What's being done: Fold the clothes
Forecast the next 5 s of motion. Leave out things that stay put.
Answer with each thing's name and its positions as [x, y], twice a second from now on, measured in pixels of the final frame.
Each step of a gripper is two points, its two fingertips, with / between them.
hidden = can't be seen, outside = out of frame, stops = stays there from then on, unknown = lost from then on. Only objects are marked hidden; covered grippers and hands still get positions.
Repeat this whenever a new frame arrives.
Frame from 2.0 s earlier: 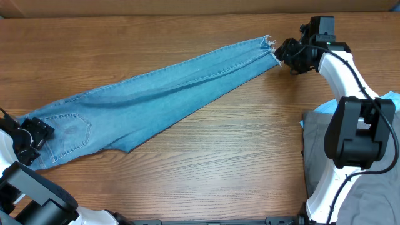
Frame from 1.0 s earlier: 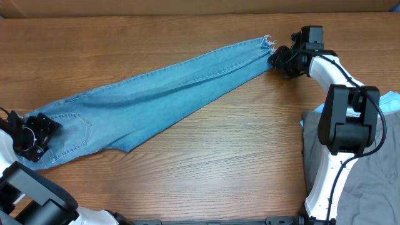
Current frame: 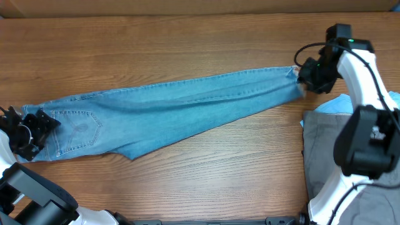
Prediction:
robot's left gripper: [45, 146]/[60, 124] [43, 135]/[53, 121] [45, 134]/[55, 121] [49, 133]/[59, 119] [85, 105]/[95, 100] [111, 103]/[120, 101] [84, 106]/[100, 99] [52, 116]/[64, 108] [47, 139]/[59, 127] [40, 132]/[53, 119] [49, 132]/[60, 121]
robot's right gripper: [297, 84]/[303, 88] [292, 89]/[294, 90] [276, 68]/[276, 68] [257, 87]/[258, 88] [222, 116]/[223, 116] [206, 126]/[206, 126] [223, 126]/[226, 127] [255, 98]/[261, 101] [251, 104]/[254, 106] [189, 130]/[197, 131] [151, 147]/[166, 151]

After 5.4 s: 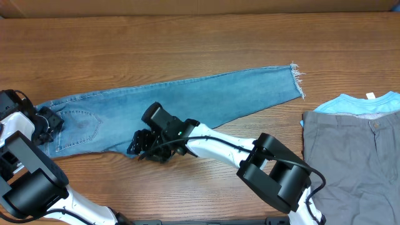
blue denim jeans: [151, 114] [151, 114] [162, 111] [164, 110] [164, 110] [161, 112] [151, 130] stops
robot's left gripper: [50, 132]/[60, 121] [50, 132]/[61, 121] [60, 129]/[71, 118] [57, 125]/[70, 112] [93, 103]/[109, 95] [109, 141]/[125, 133] [78, 161]/[95, 146] [54, 146]/[74, 129] [39, 148]/[46, 139] [44, 147]/[51, 138] [31, 139]/[45, 120]
robot's right gripper: [131, 153]/[148, 158] [138, 154]/[140, 155] [172, 157]/[174, 158] [190, 134]/[197, 136] [256, 87]/[259, 89] [254, 99]/[259, 101] [259, 112]/[264, 114] [272, 84]/[286, 90] [271, 90]/[284, 96] [271, 92]/[283, 97] [292, 78]/[308, 86]

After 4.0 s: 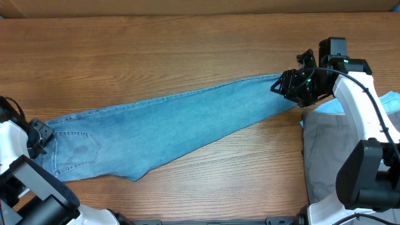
blue denim jeans: [149, 131] [149, 131] [149, 131] [149, 131] [149, 131] [154, 131] [164, 129] [168, 128] [165, 129] stops
robot's left gripper: [39, 148]/[46, 139] [44, 147]/[51, 138] [31, 139]/[45, 120] [37, 134]/[54, 114] [39, 137]/[57, 117] stops
robot's right gripper: [271, 90]/[284, 96] [271, 92]/[283, 97] [292, 78]/[308, 86] [299, 81]/[316, 90] [285, 90]/[298, 95] [287, 97]/[287, 97] [310, 82]/[310, 82] [265, 85]/[265, 85] [243, 91]/[243, 91] [243, 92]/[243, 92] [229, 95]/[229, 95]

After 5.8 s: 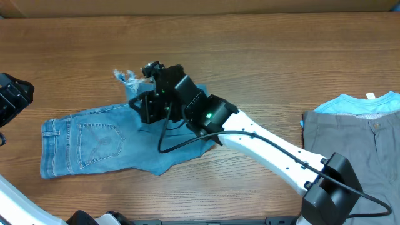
blue denim jeans: [139, 131] [168, 117] [197, 103] [226, 89] [238, 100] [222, 102] [215, 102] [211, 103] stops
robot's left gripper: [7, 109]/[31, 86] [7, 110]/[31, 87] [20, 117]/[40, 96] [21, 118]/[40, 96] [21, 118]/[40, 96] [21, 118]/[40, 96] [22, 120]/[42, 98] [23, 120]/[42, 98] [47, 100]/[65, 88] [141, 82]/[151, 82] [149, 106]/[156, 106]
robot's right gripper: [132, 104]/[132, 104] [136, 114]/[136, 114] [244, 52]/[244, 52] [360, 21]/[360, 21] [287, 37]/[287, 37] [206, 74]/[206, 74] [175, 87]/[175, 87] [159, 92]/[176, 88] [191, 80]/[207, 79] [265, 82]/[277, 87] [256, 116]/[259, 117]

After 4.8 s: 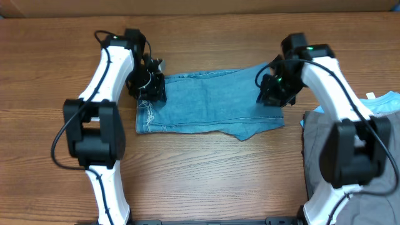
blue denim jeans: [211, 103] [211, 103] [210, 104] [210, 104] [210, 104] [210, 104] [210, 104] [209, 106] [191, 111] [143, 100] [158, 101]
robot's left gripper: [156, 100]/[164, 99] [127, 109]/[134, 108] [111, 98]/[138, 93] [116, 101]/[143, 94] [91, 95]/[117, 84] [95, 102]/[118, 92] [131, 111]/[153, 110] [146, 114]/[151, 114] [121, 118]/[122, 118] [99, 87]/[100, 87] [155, 88]/[158, 88]
robot's right gripper: [257, 103]/[263, 105] [257, 126]/[259, 127] [252, 108]/[260, 109] [262, 99]/[273, 101] [267, 107]/[269, 107] [263, 106]/[270, 107] [263, 105]/[270, 107] [263, 106]/[270, 108] [261, 113]/[269, 115] [262, 93]/[277, 98] [262, 93]/[277, 98]

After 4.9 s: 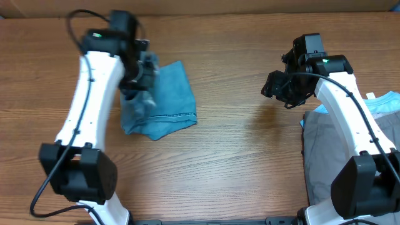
blue denim jeans: [157, 101] [160, 101] [160, 101] [160, 101] [165, 101] [170, 102] [167, 101] [159, 99] [156, 98] [155, 98] [142, 95]
robot's left gripper: [147, 85]/[150, 85] [157, 95]/[182, 92] [119, 74]/[146, 66] [135, 105]/[145, 103] [139, 118]/[149, 115] [111, 102]/[137, 93] [136, 115]/[150, 110] [142, 110]/[142, 110] [118, 100]/[127, 95] [149, 130]/[149, 130] [103, 112]/[104, 111]
robot's right gripper: [262, 93]/[277, 98] [262, 95]/[277, 99] [249, 88]/[261, 91] [176, 101]/[183, 97] [187, 123]/[189, 123] [196, 122]/[199, 122] [197, 121]/[201, 121] [199, 120]/[204, 119] [184, 82]/[188, 81] [191, 98]/[193, 98] [191, 97]/[193, 97]

